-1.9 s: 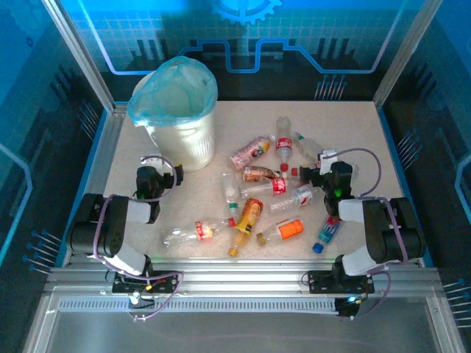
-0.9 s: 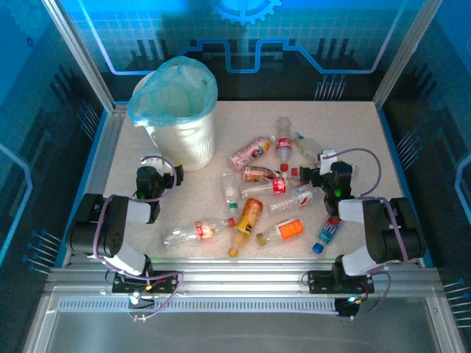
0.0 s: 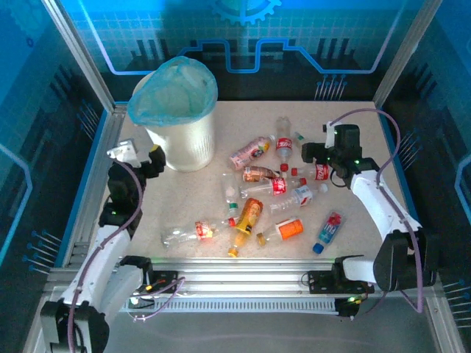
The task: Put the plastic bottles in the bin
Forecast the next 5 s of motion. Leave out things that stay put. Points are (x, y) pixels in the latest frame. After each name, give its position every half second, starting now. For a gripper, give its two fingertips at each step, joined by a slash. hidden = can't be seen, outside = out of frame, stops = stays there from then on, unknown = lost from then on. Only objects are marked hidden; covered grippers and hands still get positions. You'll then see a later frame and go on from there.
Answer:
clear bottle with red and white label: (197, 232) (197, 232) (197, 232) (197, 232) (197, 232) (197, 232) (197, 233) (196, 234) (195, 236) (192, 231) (196, 168)
robot's left gripper: (128, 152)/(153, 146) (179, 155)/(203, 164) (221, 206)/(232, 228) (214, 214)/(224, 232) (220, 214)/(230, 227) (224, 215)/(233, 229) (221, 213)/(230, 226) (221, 215)/(227, 224) (221, 218)/(225, 224) (216, 209)/(221, 215) (211, 135)/(219, 141)
robot's right gripper: (308, 148)/(332, 150) (297, 184)/(319, 185) (298, 203)/(314, 204) (276, 200)/(291, 194) (281, 202)/(297, 197) (282, 204)/(300, 200) (282, 206)/(300, 202) (281, 205)/(299, 201) (279, 205)/(297, 201) (279, 205)/(297, 201) (260, 192)/(276, 187)

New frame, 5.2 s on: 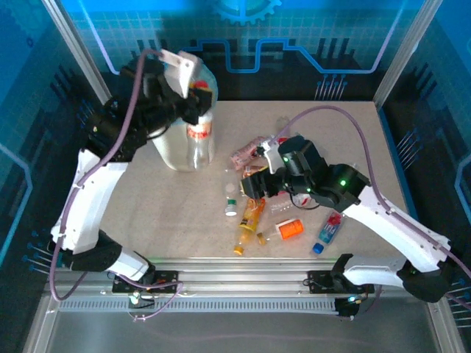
clear bottle with red and white label: (200, 129) (171, 64) (183, 75) (188, 85) (193, 104) hidden hidden hidden hidden hidden hidden
robot's left gripper: (195, 88)/(205, 92) (139, 26)/(148, 23) (161, 43)/(169, 41) (174, 57)/(182, 56) (175, 58)/(190, 57) (188, 65)/(204, 67) (227, 184)/(230, 206) (232, 250)/(219, 264) (246, 254)/(234, 263) (246, 249)/(232, 257) (247, 245)/(235, 250)
robot's right gripper: (243, 181)/(258, 174) (210, 181)/(225, 173) (209, 190)/(225, 182) (212, 194)/(229, 185) (217, 194)/(235, 186) (225, 197)/(243, 188) (271, 193)/(289, 188) (275, 203)/(293, 199) (274, 227)/(291, 223) stops

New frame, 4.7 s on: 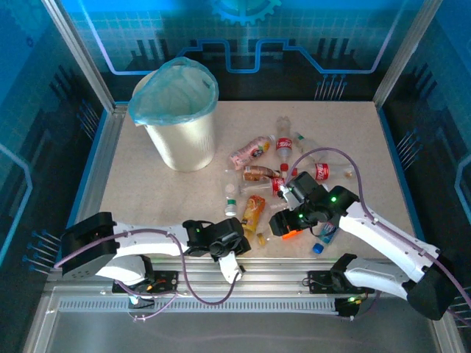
yellow juice bottle: (249, 223) (249, 219) (248, 214) (237, 207) (226, 168) (215, 122) (195, 89) (177, 84) (183, 96) (188, 109) hidden
robot's left gripper: (246, 248)/(233, 255) (246, 245)/(237, 249) (244, 242)/(238, 245) (236, 235)/(231, 242) (243, 219)/(241, 228) (238, 149)/(243, 159) (176, 53)/(186, 54) (169, 56)/(177, 55) (172, 61)/(185, 60) (168, 59)/(182, 58) (184, 64)/(202, 70)
robot's right gripper: (274, 227)/(291, 224) (274, 226)/(290, 223) (273, 226)/(289, 223) (267, 210)/(284, 207) (265, 200)/(282, 197) (263, 197)/(279, 193) (228, 185)/(244, 179) (178, 133)/(195, 126) (182, 144)/(200, 136) (189, 140)/(207, 132) (234, 154)/(251, 147)

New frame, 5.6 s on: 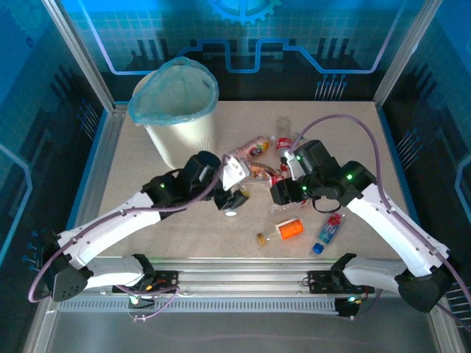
clear bottle with green label and white cap: (231, 192) (231, 192) (231, 192) (231, 191) (230, 191) (229, 189) (226, 188) (224, 188) (223, 187) (215, 159) (191, 92)
robot's left gripper: (235, 177)/(245, 193) (231, 211)/(223, 228) (235, 203)/(224, 218) (236, 204)/(224, 217) (236, 204)/(224, 217) (234, 200)/(222, 212) (233, 200)/(222, 210) (233, 202)/(223, 210) (235, 203)/(228, 209) (234, 174)/(234, 187) (182, 63)/(195, 69)
robot's right gripper: (274, 194)/(290, 190) (266, 198)/(282, 195) (265, 205)/(281, 202) (263, 206)/(279, 203) (261, 207)/(277, 204) (257, 209)/(273, 205) (253, 210)/(269, 206) (253, 211)/(269, 206) (253, 211)/(269, 206) (256, 178)/(271, 173) (214, 136)/(231, 129)

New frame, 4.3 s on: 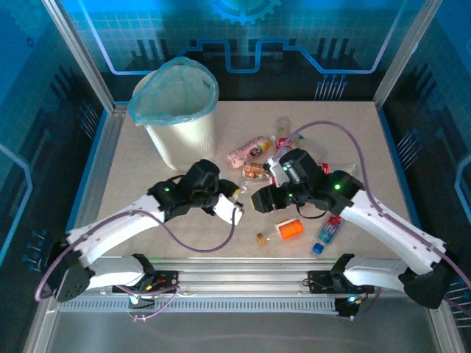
clear bottle with green label and white cap: (224, 186) (200, 119) (185, 93) (176, 94) (173, 98) (180, 107) (183, 113) stops
robot's left gripper: (236, 191)/(231, 201) (213, 107)/(222, 119) (176, 51)/(188, 53) (164, 57)/(175, 58) (157, 69)/(172, 69) (155, 66)/(170, 66) (156, 65)/(174, 67) (199, 114)/(214, 129) (214, 207)/(216, 234) (209, 218)/(211, 248) (207, 216)/(210, 247)
robot's right gripper: (254, 199)/(269, 194) (238, 148)/(255, 142) (188, 129)/(205, 121) (184, 143)/(200, 135) (183, 144)/(200, 136) (185, 149)/(202, 140) (216, 163)/(233, 154) (251, 213)/(265, 194) (260, 252)/(258, 227) (258, 252)/(253, 229) (261, 247)/(256, 226)

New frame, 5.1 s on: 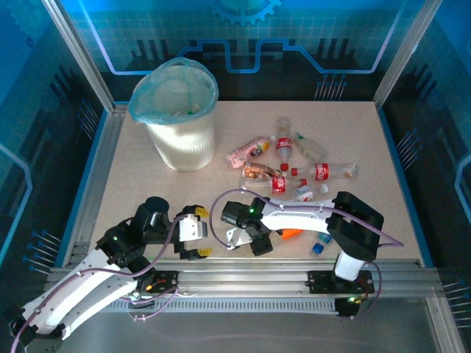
clear bottle with orange label: (283, 232) (280, 231) (271, 219) (234, 160) (183, 106) (167, 103) (172, 107) hidden hidden hidden hidden
robot's left gripper: (207, 216)/(210, 247) (207, 215)/(210, 246) (197, 193)/(209, 221) (148, 120)/(178, 131) (134, 98)/(162, 98) (126, 103)/(153, 101) (125, 103)/(153, 101) (130, 104)/(156, 102) (180, 106)/(203, 114) (260, 144)/(276, 161) (295, 180)/(308, 198)
robot's right gripper: (261, 248)/(256, 227) (261, 243)/(259, 233) (245, 230)/(245, 220) (211, 141)/(217, 130) (160, 81)/(169, 71) (149, 84)/(157, 76) (161, 87)/(175, 78) (162, 92)/(176, 82) (223, 88)/(242, 82) (323, 161)/(338, 167) (327, 187)/(337, 197)

